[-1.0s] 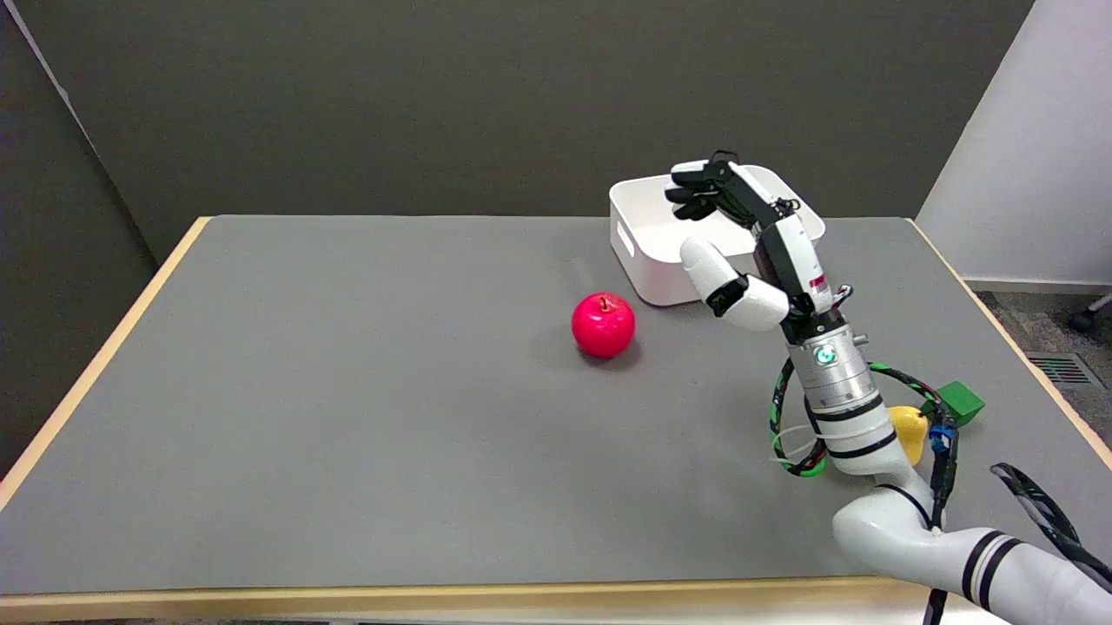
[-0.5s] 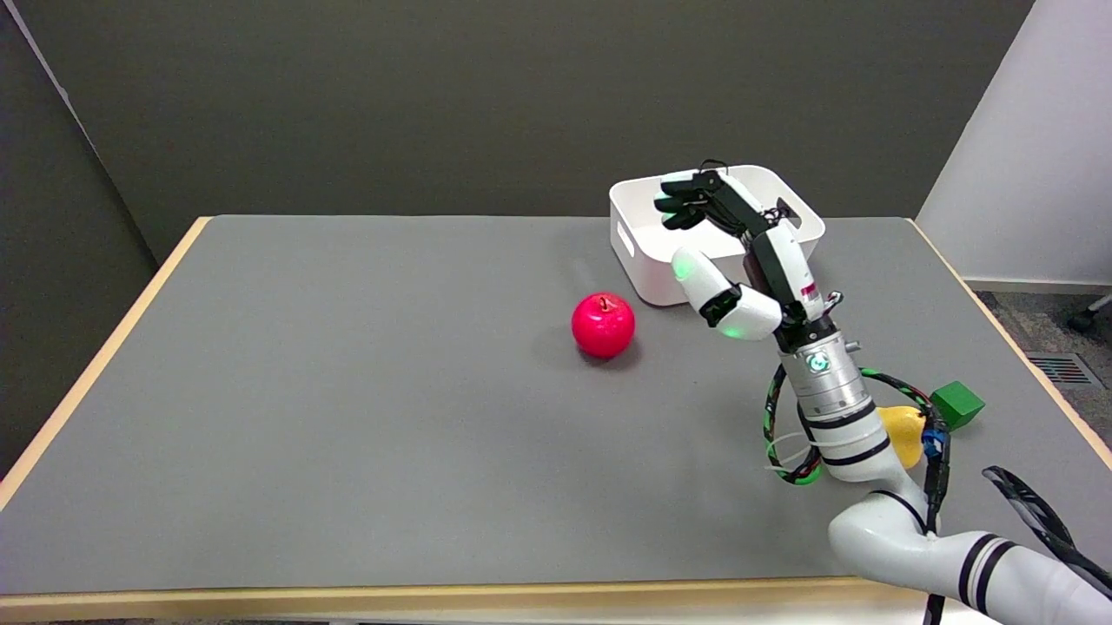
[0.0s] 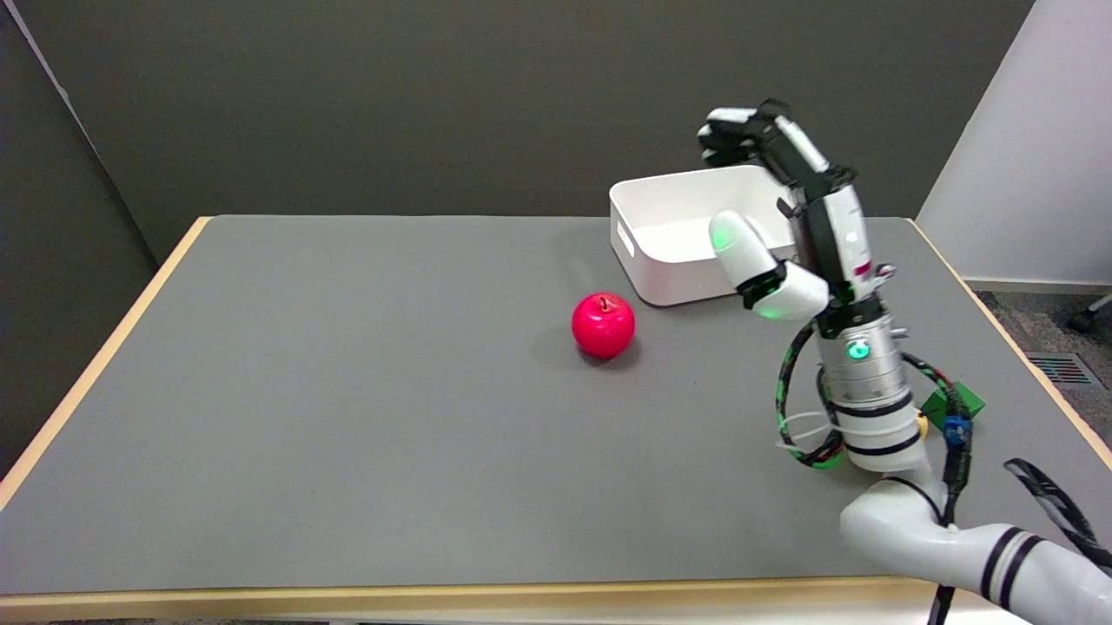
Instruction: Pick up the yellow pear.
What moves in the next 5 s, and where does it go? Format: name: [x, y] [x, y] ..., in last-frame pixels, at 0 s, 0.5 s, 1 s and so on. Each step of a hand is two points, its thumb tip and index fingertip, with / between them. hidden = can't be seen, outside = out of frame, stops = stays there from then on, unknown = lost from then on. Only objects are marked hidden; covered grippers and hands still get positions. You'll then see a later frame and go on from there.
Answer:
five-fingered robot hand: [721, 217]/[709, 118] [827, 175]/[843, 89] [952, 191]/[982, 127] [975, 279]/[1016, 227] [961, 349]/[1001, 295] [949, 375]/[985, 326] [921, 383]/[954, 335] [893, 391]/[923, 344] [876, 400]/[903, 353] [858, 410]/[883, 362] [841, 420]/[864, 371]

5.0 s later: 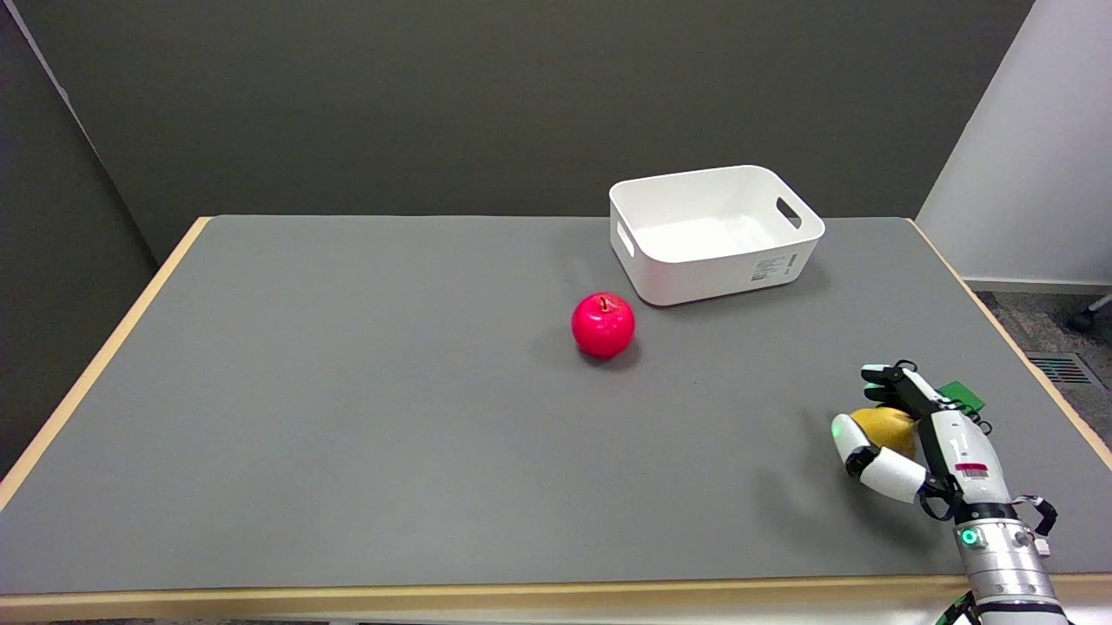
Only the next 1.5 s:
yellow pear: [886, 437] [881, 435] [880, 425] [883, 411]
five-fingered robot hand: [841, 420]/[864, 371] [831, 424]/[849, 392] [827, 411]/[847, 394] [829, 398]/[848, 382]

